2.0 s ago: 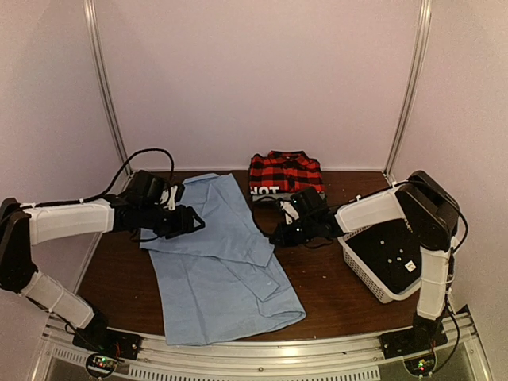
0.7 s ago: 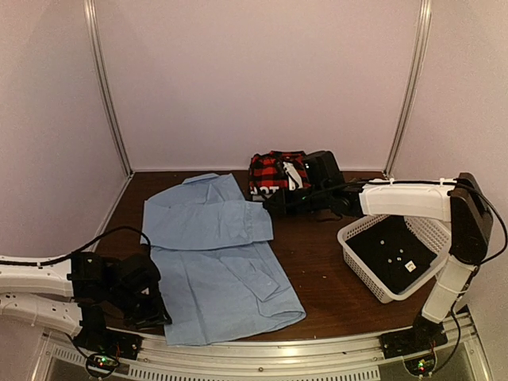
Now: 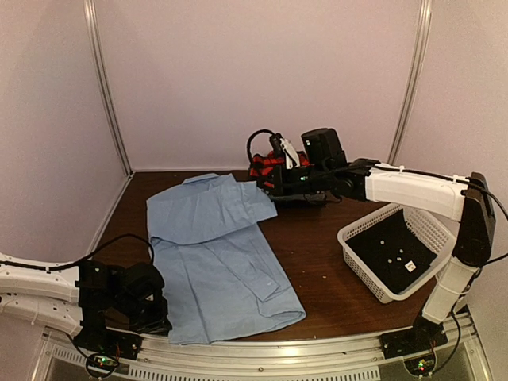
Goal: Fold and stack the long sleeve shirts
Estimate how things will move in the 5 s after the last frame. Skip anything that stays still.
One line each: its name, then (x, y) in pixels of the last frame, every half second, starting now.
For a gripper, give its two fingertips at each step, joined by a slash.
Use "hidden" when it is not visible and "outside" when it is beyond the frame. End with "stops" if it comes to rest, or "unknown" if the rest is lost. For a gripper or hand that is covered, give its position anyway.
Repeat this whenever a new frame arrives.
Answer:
light blue long sleeve shirt: (219, 262) (225, 249) (237, 248) (234, 253) (228, 256) (231, 252) (231, 265) (229, 266) (226, 260) (228, 260) (229, 255)
robot's left gripper: (171, 327)/(171, 327) (195, 299)/(195, 299) (233, 294)/(233, 294) (188, 301)/(188, 301) (157, 296)/(157, 296) (182, 300)/(182, 300) (172, 314)/(172, 314) (174, 290)/(174, 290) (174, 261)/(174, 261) (184, 279)/(184, 279) (182, 293)/(182, 293)
robot's right gripper: (258, 184)/(258, 184) (258, 148)/(258, 148) (281, 139)/(282, 139) (276, 160)/(277, 160) (254, 181)/(255, 181) (257, 147)/(257, 147) (243, 212)/(243, 212) (230, 272)/(230, 272) (206, 254)/(206, 254) (205, 242)/(205, 242) (210, 230)/(210, 230)

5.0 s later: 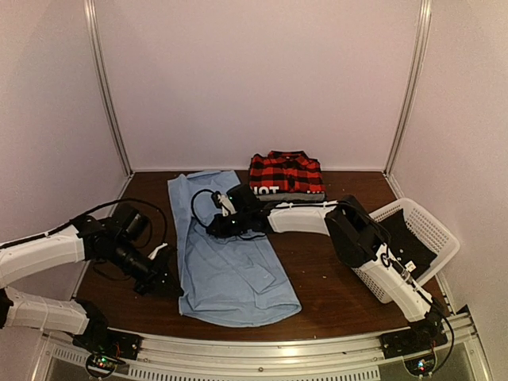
light blue long sleeve shirt: (229, 254) (231, 252) (233, 254) (233, 246) (236, 242) (237, 240) (238, 239) (237, 245) (237, 249) stops
robot's left gripper: (183, 294)/(183, 294) (187, 289)/(187, 289) (174, 298)/(175, 298) (204, 282)/(204, 282) (213, 288)/(213, 288) (216, 289)/(216, 289) (215, 288)/(223, 284) (202, 241)/(210, 235) (205, 250)/(210, 246) (209, 245)/(214, 242) (210, 244)/(215, 241)
robot's right gripper: (210, 230)/(210, 230) (213, 227)/(213, 227) (211, 193)/(211, 193) (240, 143)/(240, 143) (273, 135)/(273, 135) (285, 138)/(285, 138) (296, 133)/(296, 133) (285, 148)/(285, 148) (243, 182)/(244, 181) (238, 224)/(250, 220) (220, 298)/(231, 288)

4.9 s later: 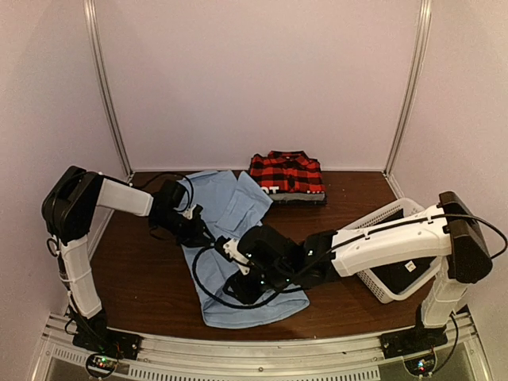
light blue long sleeve shirt: (238, 252) (238, 252) (238, 252) (239, 253) (240, 254) (240, 254) (240, 254) (231, 260) (228, 263) stops
robot's left gripper: (210, 245)/(215, 241) (212, 244)/(217, 240) (212, 243)/(217, 240) (212, 243)/(217, 240) (212, 243)/(217, 240) (211, 236)/(217, 233) (213, 241)/(219, 238) (209, 251)/(215, 248) (195, 234)/(202, 232) (198, 236)/(204, 234) (196, 228)/(203, 226)
robot's right gripper: (225, 290)/(236, 281) (201, 321)/(213, 310) (204, 326)/(212, 318) (216, 328)/(216, 328) (213, 334)/(220, 327) (234, 280)/(244, 275) (268, 256)/(280, 253) (263, 281)/(275, 277) (260, 279)/(273, 276) (240, 235)/(259, 232) (231, 240)/(249, 233)

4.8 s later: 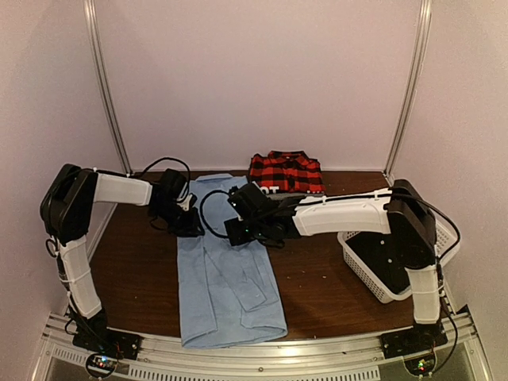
robot's left gripper: (197, 235)/(204, 233) (195, 221)/(202, 219) (191, 220)/(198, 218) (188, 215)/(195, 212) (186, 215)/(193, 212) (185, 218)/(192, 215) (186, 220)/(192, 218) (187, 223)/(193, 220) (192, 225)/(198, 222) (215, 208)/(220, 205) (223, 206)/(228, 203)
robot's right gripper: (229, 232)/(248, 226) (237, 246)/(252, 240) (243, 239)/(243, 239) (220, 233)/(220, 233) (209, 295)/(210, 294) (218, 305)/(218, 304) (220, 307)/(221, 307) (219, 309)/(220, 309) (212, 299)/(224, 293) (256, 244)/(269, 244) (281, 231)/(293, 233)

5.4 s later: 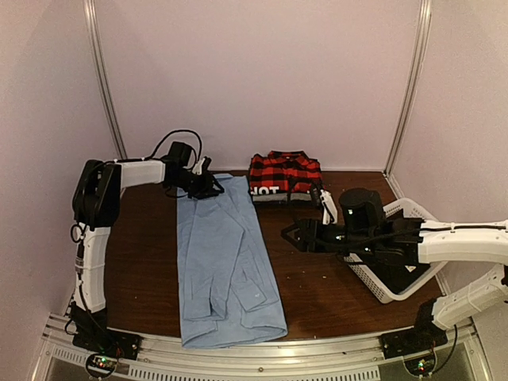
robot's left gripper: (219, 194)/(224, 191) (207, 205)/(212, 202) (208, 202)/(212, 198) (211, 197)/(214, 193) (211, 195)/(215, 191) (200, 181)/(204, 177) (181, 234)/(186, 229) (172, 253)/(176, 248) (179, 278)/(184, 273) (185, 315)/(191, 311) (185, 325)/(191, 321)
robot's right gripper: (282, 233)/(295, 234) (246, 230)/(260, 231) (218, 225)/(230, 227) (221, 217)/(231, 222) (221, 219)/(232, 223) (205, 299)/(217, 296) (204, 311)/(215, 307) (199, 303)/(208, 300) (206, 312)/(216, 309) (245, 319)/(254, 317) (257, 323)/(265, 322)

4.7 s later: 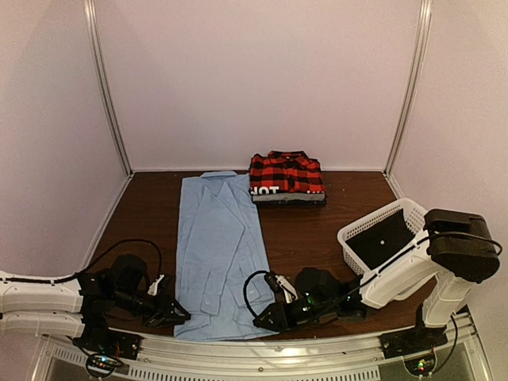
light blue long sleeve shirt: (224, 260) (225, 261) (225, 261) (225, 261) (225, 261) (225, 261) (225, 262) (222, 257) (219, 235) (218, 224) (218, 224)
robot's left gripper: (184, 321)/(190, 317) (182, 326)/(189, 322) (174, 298)/(182, 294) (175, 309)/(183, 304) (176, 310)/(183, 306) (179, 312)/(183, 309) (181, 313)/(182, 313) (184, 294)/(184, 294) (180, 248)/(180, 248) (183, 238)/(183, 238) (180, 238)/(180, 238)
robot's right gripper: (254, 324)/(262, 323) (260, 315)/(268, 315) (275, 297)/(284, 298) (268, 301)/(277, 302) (268, 297)/(276, 299) (266, 298)/(272, 299) (270, 301)/(270, 301) (263, 286)/(263, 286) (245, 237)/(245, 237) (251, 236)/(251, 236) (250, 232)/(250, 232)

